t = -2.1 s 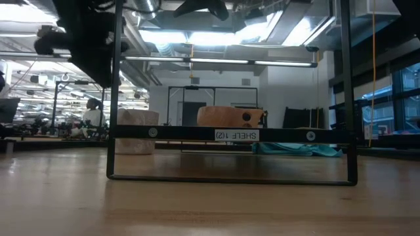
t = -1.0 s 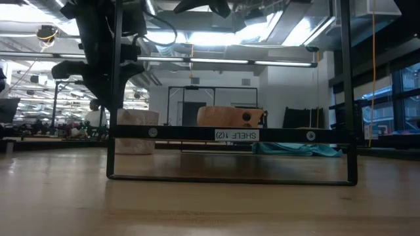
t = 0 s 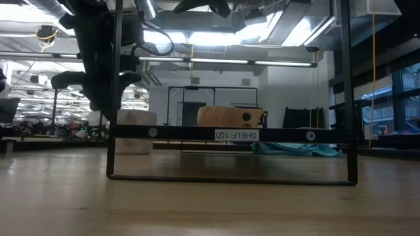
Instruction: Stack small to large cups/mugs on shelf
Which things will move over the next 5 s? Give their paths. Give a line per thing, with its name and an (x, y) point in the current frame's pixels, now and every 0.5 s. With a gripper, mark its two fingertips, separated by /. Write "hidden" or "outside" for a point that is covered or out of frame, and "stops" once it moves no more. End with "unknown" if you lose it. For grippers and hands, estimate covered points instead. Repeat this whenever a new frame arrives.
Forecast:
pink patterned mug: (134, 132) (140, 115) (146, 99) (160, 83) (198, 78) (213, 95) (216, 102) (221, 104) stops
robot's left gripper: (119, 119)/(114, 120) (117, 119)/(117, 119) (135, 83)/(135, 83) (156, 66)/(156, 66) (202, 55)/(202, 55) (216, 71)/(216, 71) (219, 84)/(219, 84) (226, 83)/(228, 81) (232, 78)/(235, 76) (222, 35)/(224, 32) (188, 63)/(188, 63)
robot's right gripper: outside/(175, 11) outside/(176, 14) outside outside outside outside outside outside stops

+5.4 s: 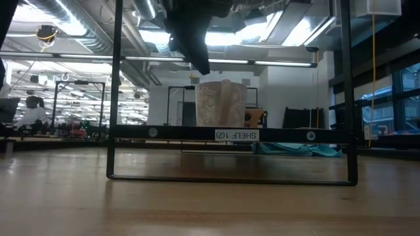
robot's left gripper: (206, 74)/(206, 74) (213, 84)/(213, 84) (242, 81)/(242, 81) (238, 63)/(238, 63) (223, 81)/(223, 81) (218, 90)/(218, 90) (215, 92)/(215, 92) (213, 94)/(213, 94) (212, 89)/(212, 89) stops
robot's right gripper: outside outside outside outside outside (279, 5)/(279, 5) (258, 29)/(258, 29) (244, 59)/(244, 59) (240, 69)/(240, 69) (241, 73)/(241, 73) (244, 91)/(244, 91)

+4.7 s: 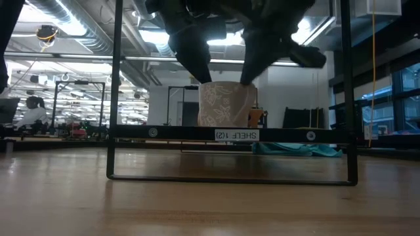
robot's left gripper: (212, 89)/(212, 89) (209, 90)/(209, 90) (209, 88)/(209, 88) (210, 86)/(210, 86) (216, 79)/(216, 79) (216, 79)/(216, 79) (215, 79)/(215, 79) (213, 48)/(213, 47) (148, 42)/(148, 40) (100, 6)/(99, 2) outside
robot's right gripper: (245, 85)/(245, 85) (245, 92)/(246, 92) (254, 98)/(254, 98) (255, 98)/(255, 98) (255, 98)/(255, 98) (255, 98)/(256, 98) (255, 98)/(255, 98) (246, 74)/(256, 79) (229, 34)/(243, 44) (224, 20)/(237, 31) (223, 15)/(235, 28)

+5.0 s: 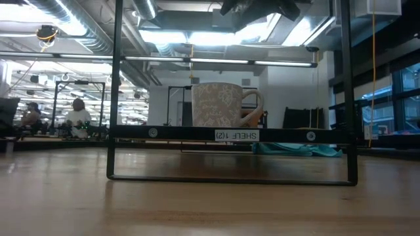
blue mug with white flowers: hidden hidden hidden hidden hidden hidden hidden hidden (3, 43) (83, 33) (146, 29)
robot's left gripper: outside outside outside outside outside outside outside outside outside (82, 37)/(82, 36) (142, 32)/(143, 31)
robot's right gripper: (223, 15)/(235, 28) (221, 17)/(233, 29) (220, 18)/(232, 30) (220, 18)/(232, 30) (220, 20)/(232, 31) (219, 22)/(232, 33) (219, 24)/(232, 35) (219, 24)/(232, 35) (223, 11)/(235, 24) outside outside

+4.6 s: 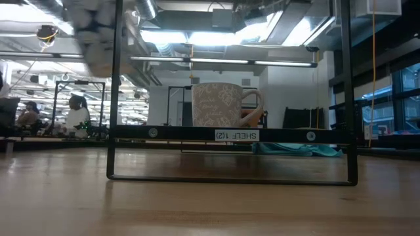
blue mug with white flowers: (103, 30) (156, 29) (175, 31) (181, 29) (191, 28) (208, 52) (217, 70) (219, 75) (220, 74) (223, 82) (221, 87)
robot's left gripper: (98, 36)/(98, 35) (150, 32)/(150, 31) (173, 35)/(173, 34) (172, 33)/(172, 32) (181, 29)/(181, 28) (195, 55)/(196, 54) (202, 71)/(202, 70) (205, 72)/(206, 72) (206, 70)/(207, 70) (209, 78)/(210, 77) (205, 81)/(205, 80)

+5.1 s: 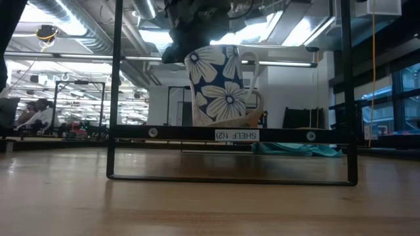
robot's right gripper: outside outside (292, 18)/(298, 42) (274, 32)/(283, 55) (271, 59)/(274, 65) (269, 64)/(269, 65) (265, 84)/(266, 86) (261, 87)/(262, 88) stops

